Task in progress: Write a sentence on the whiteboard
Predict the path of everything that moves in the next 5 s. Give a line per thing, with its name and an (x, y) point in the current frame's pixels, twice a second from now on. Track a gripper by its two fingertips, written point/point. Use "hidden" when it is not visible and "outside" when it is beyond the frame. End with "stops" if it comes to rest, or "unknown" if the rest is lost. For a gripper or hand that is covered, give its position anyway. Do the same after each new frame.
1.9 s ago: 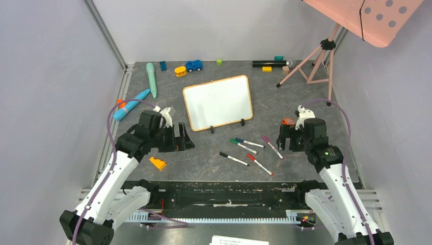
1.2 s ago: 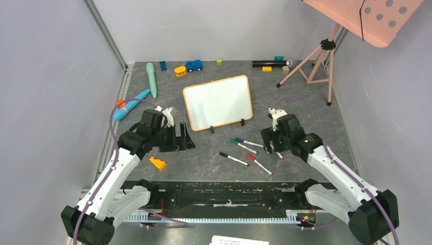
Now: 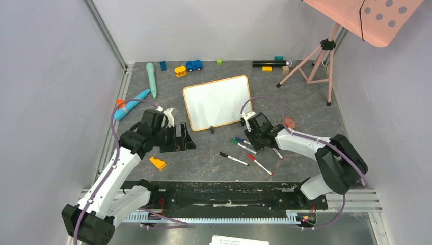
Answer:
blue marker with white barrel: (250, 143) (251, 137) (241, 132) (230, 129) (223, 128) (220, 127) (224, 113) (226, 97) (226, 95) (232, 100) (239, 105)
blue marker cap: (240, 140) (244, 127) (234, 122) (223, 118) (215, 116) (213, 116) (213, 103) (213, 88) (212, 87) (204, 84) (195, 81)
robot's left gripper: (178, 149)/(195, 147) (180, 149)/(196, 147) (198, 133)/(208, 128) (207, 120)/(213, 112) (212, 116)/(216, 110) (215, 113)/(215, 113) (216, 101)/(216, 101) (215, 83)/(214, 83) (214, 82)/(214, 82) (216, 84)/(216, 84) (206, 83)/(206, 83)
robot's right gripper: (253, 146)/(256, 144) (254, 141)/(254, 141) (244, 137)/(244, 137) (231, 135)/(231, 135) (224, 133)/(224, 133) (222, 131)/(222, 131) (216, 119)/(226, 115) (221, 91)/(224, 93) (222, 93)/(223, 95) (222, 94)/(222, 95) (228, 100)/(228, 101)

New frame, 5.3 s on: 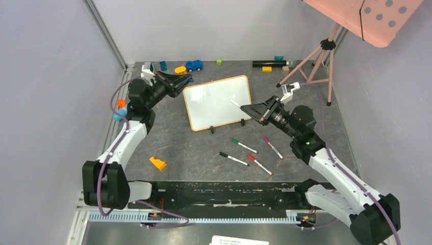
blue marker with white barrel: (244, 108) (278, 110) (306, 113) (309, 117) (305, 117) (290, 119) (278, 111) (273, 102) (270, 96) stops
blue marker cap: (190, 80) (222, 109) (247, 133) (246, 134) (245, 137) (246, 134) stops
robot's left gripper: (191, 76)/(191, 76) (238, 112)/(238, 112) (250, 133)/(251, 133) (248, 133)/(249, 133) (235, 137)/(251, 136) (211, 120)/(228, 116) (173, 108)/(190, 105) (171, 102)/(182, 97) (175, 94)/(184, 93) (183, 98)/(189, 94) (185, 94)/(189, 91)
robot's right gripper: (242, 107)/(242, 107) (284, 95)/(285, 95) (305, 109)/(306, 109) (307, 113)/(308, 113) (305, 114)/(307, 114) (287, 116)/(288, 116) (272, 109)/(273, 109) (268, 97)/(269, 97) (265, 92)/(266, 92) (264, 91)/(265, 91) (264, 89)/(265, 89)

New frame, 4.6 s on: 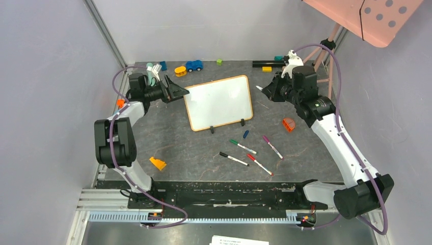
orange-framed whiteboard: (218, 103) (218, 103) (218, 103) (218, 103) (219, 103) (223, 106) (227, 110) stops
robot's left gripper: (183, 96)/(188, 92) (186, 92)/(189, 90) (188, 91)/(189, 92) (189, 96)/(190, 96) (193, 97)/(193, 97) (196, 99)/(196, 99) (200, 104)/(200, 104) (200, 105)/(200, 105) (200, 107)/(200, 107) (200, 109)/(200, 109) (204, 115)/(204, 118)

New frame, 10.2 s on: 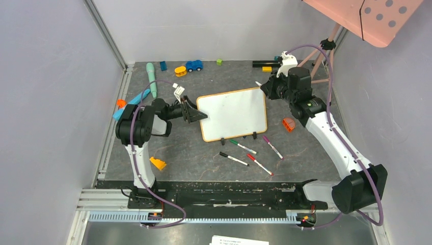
blue marker with white barrel: (267, 91) (266, 91) (266, 91) (270, 93) (276, 95) (264, 99) (250, 103) (245, 103) (240, 103) stops
robot's right gripper: (262, 86)/(263, 86) (262, 87)/(262, 87) (261, 87)/(262, 87) (263, 86)/(264, 86) (274, 91)/(275, 91) (263, 94)/(264, 93) (244, 97)/(245, 97) (239, 97)/(239, 97) (234, 99)/(234, 99) stops

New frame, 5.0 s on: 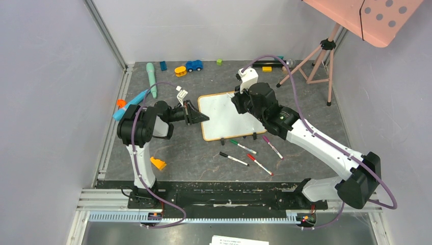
blue marker with white barrel: (239, 103) (236, 103) (231, 108) (225, 109) (221, 107) (217, 107) (213, 108) (211, 107) stops
robot's right gripper: (233, 98)/(234, 98) (231, 98)/(232, 98) (223, 104)/(224, 103) (216, 107)/(216, 106) (215, 105)/(216, 105) (212, 108)/(213, 107) (212, 107)/(212, 106) (210, 105)/(210, 105) stops

